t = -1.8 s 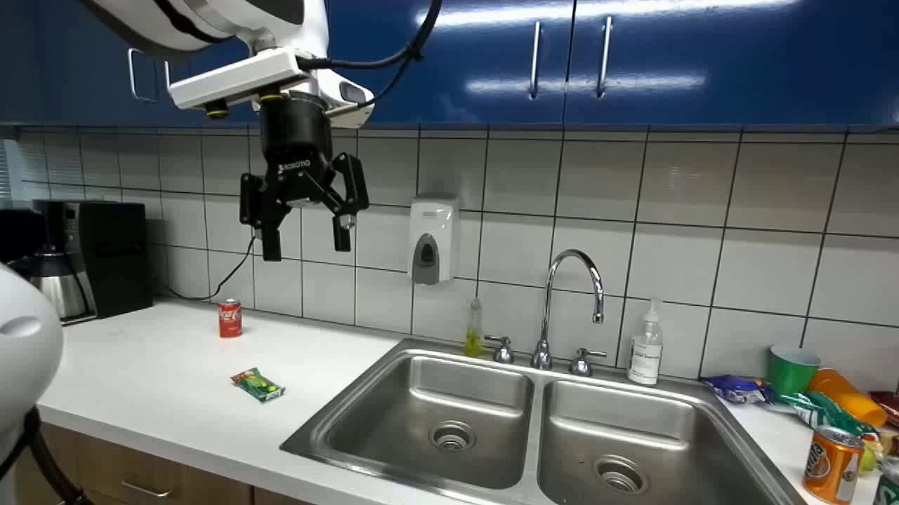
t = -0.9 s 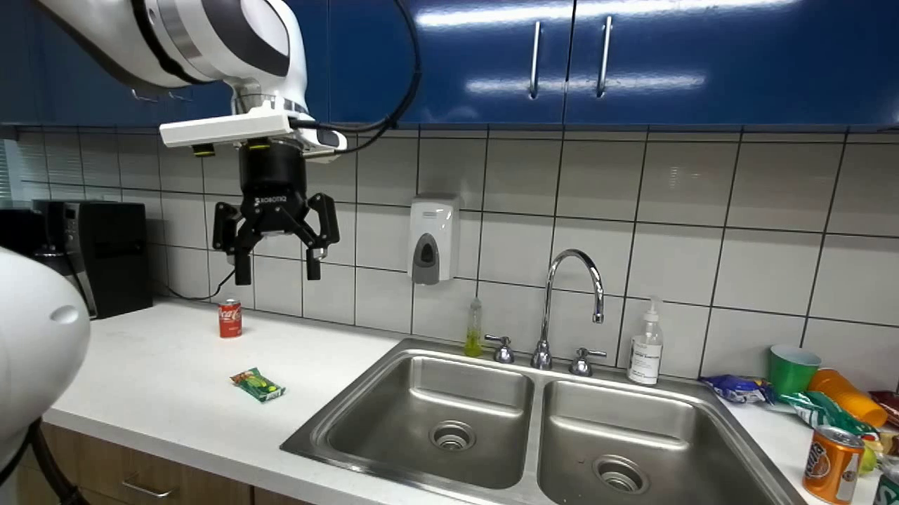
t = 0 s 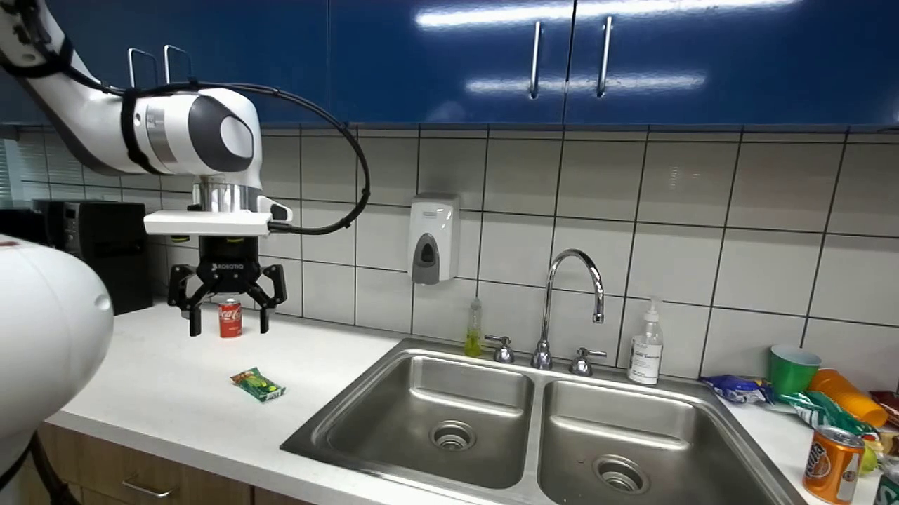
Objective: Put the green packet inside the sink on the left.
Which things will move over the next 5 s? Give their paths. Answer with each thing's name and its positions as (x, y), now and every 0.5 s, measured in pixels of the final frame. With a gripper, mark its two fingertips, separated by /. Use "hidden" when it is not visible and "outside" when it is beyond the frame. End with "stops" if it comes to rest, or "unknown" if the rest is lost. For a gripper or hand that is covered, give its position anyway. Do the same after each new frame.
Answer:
gripper: (264, 332)/(200, 336) (261, 353)/(200, 357) (244, 364)/(186, 369) (234, 366)/(179, 371) (258, 357)/(209, 363) (270, 366)/(224, 374) (270, 372)/(224, 380) (270, 372)/(224, 380) (269, 373)/(223, 380) (262, 372)/(217, 381) (258, 376)/(213, 385)

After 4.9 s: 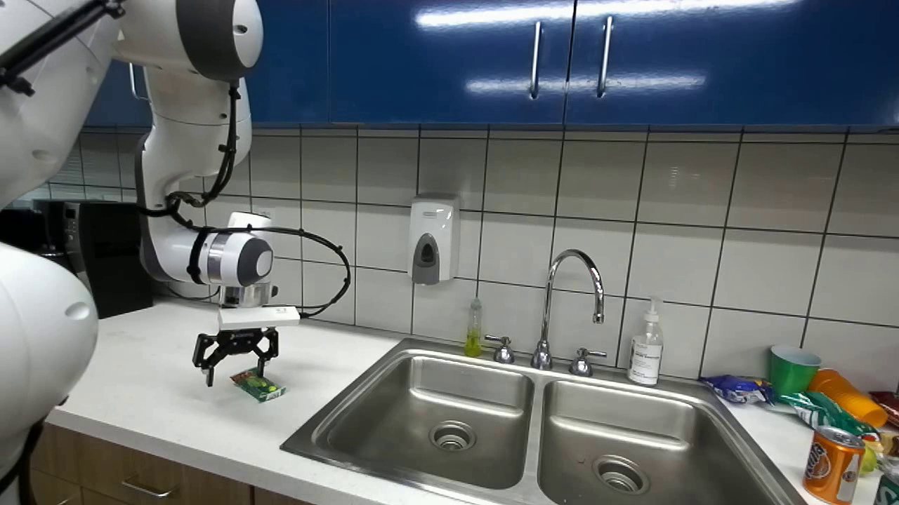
green snack packet: (258, 384) (258, 384) (260, 384) (261, 383) (263, 383) (261, 378) (260, 373) (258, 366) (257, 352) (266, 345) (284, 339)
gripper: (258, 376)/(212, 385) (260, 375)/(216, 384) (266, 374)/(224, 383) (275, 377)/(235, 387) (280, 379)/(250, 387) (276, 380)/(257, 385) (275, 379)/(255, 383) (269, 364)/(249, 367) (272, 350)/(252, 352) (281, 344)/(262, 345) (307, 337)/(288, 336)

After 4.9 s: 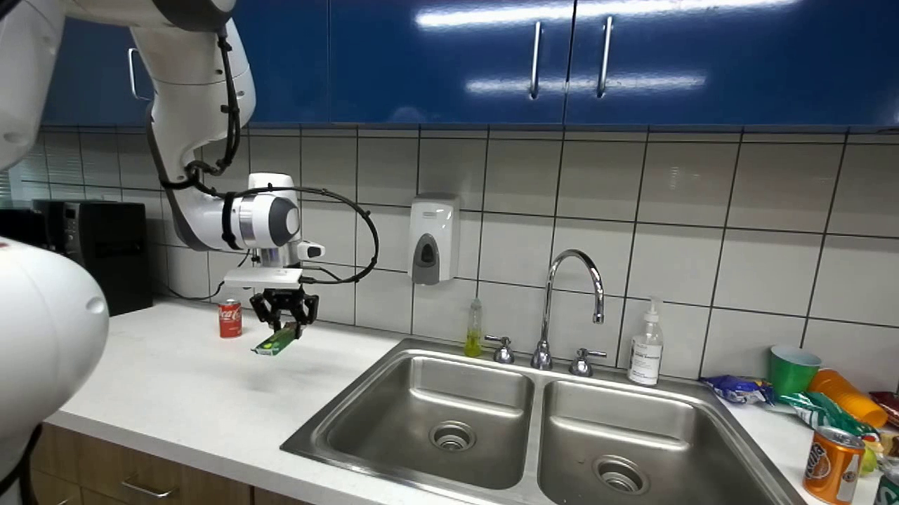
green snack packet: (278, 339) (301, 337) (324, 334) (351, 338) (371, 348) (381, 368) (383, 372) (385, 374) (392, 392) (399, 410) (406, 428)
gripper: (299, 338)/(280, 339) (326, 334)/(308, 333) (351, 332)/(334, 330) (377, 337)/(361, 334) (398, 347)/(382, 344) (409, 366)/(393, 362) (411, 371)/(395, 367) (410, 374)/(394, 370) (418, 386)/(401, 382) (423, 411)/(408, 407) (429, 429)/(414, 423)

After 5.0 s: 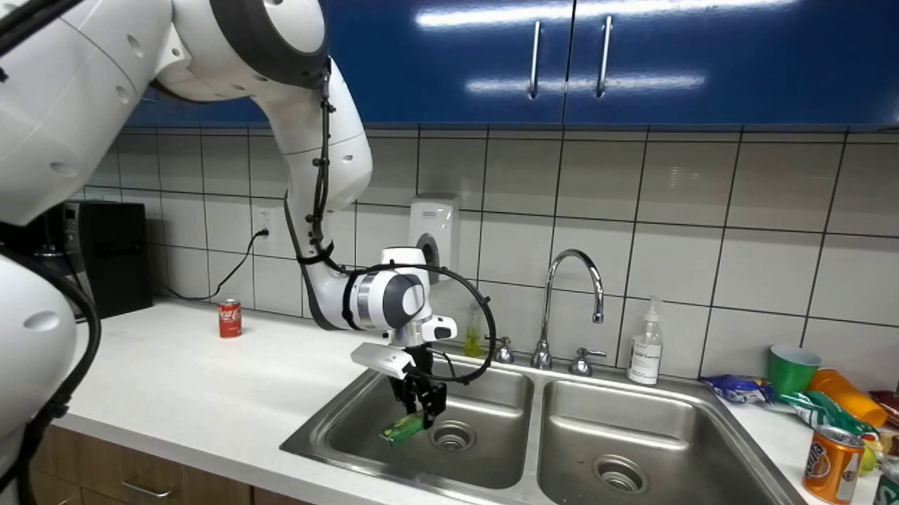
green snack packet: (406, 428) (413, 438) (421, 449) (427, 458) (432, 463) (436, 465) stops
gripper: (429, 429)/(414, 423) (435, 437)/(419, 431) (443, 453)/(427, 447) (445, 463)/(429, 457) (448, 469)/(432, 462) (452, 472)/(433, 464) (460, 459)/(428, 447) (456, 436)/(424, 426) (441, 418)/(406, 410) (419, 401)/(381, 397) (371, 396)/(330, 394)

